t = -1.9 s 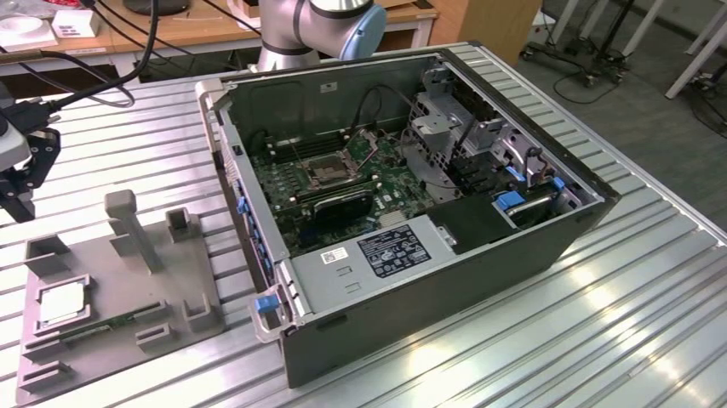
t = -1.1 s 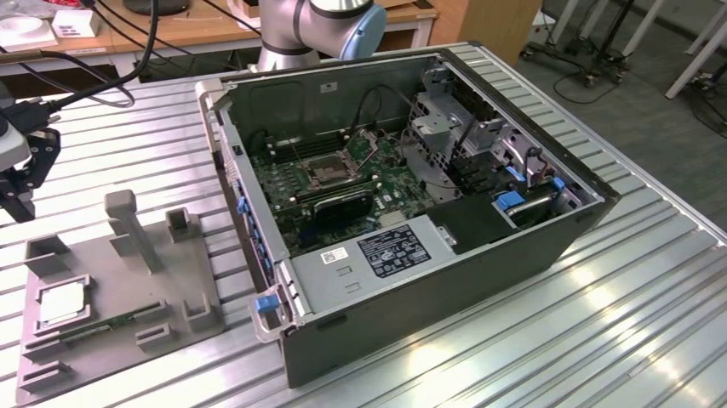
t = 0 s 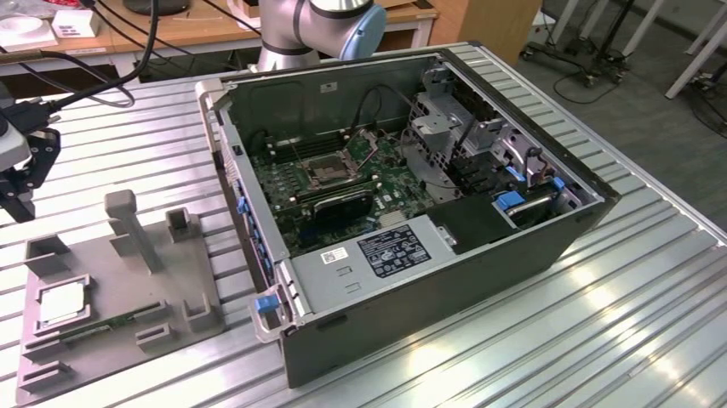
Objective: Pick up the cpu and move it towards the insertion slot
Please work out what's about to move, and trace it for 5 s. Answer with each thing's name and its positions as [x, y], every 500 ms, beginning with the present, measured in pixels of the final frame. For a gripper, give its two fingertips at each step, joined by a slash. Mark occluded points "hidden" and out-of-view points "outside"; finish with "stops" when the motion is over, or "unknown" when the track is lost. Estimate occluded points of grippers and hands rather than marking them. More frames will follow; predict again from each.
gripper: [31, 212]/[31, 212] [31, 213]/[31, 213] [29, 217]/[29, 217] [26, 222]/[26, 222] [27, 227]/[27, 227] [27, 227]/[27, 227] [28, 228]/[28, 228] [28, 228]/[28, 228] [29, 229]/[29, 229] stops

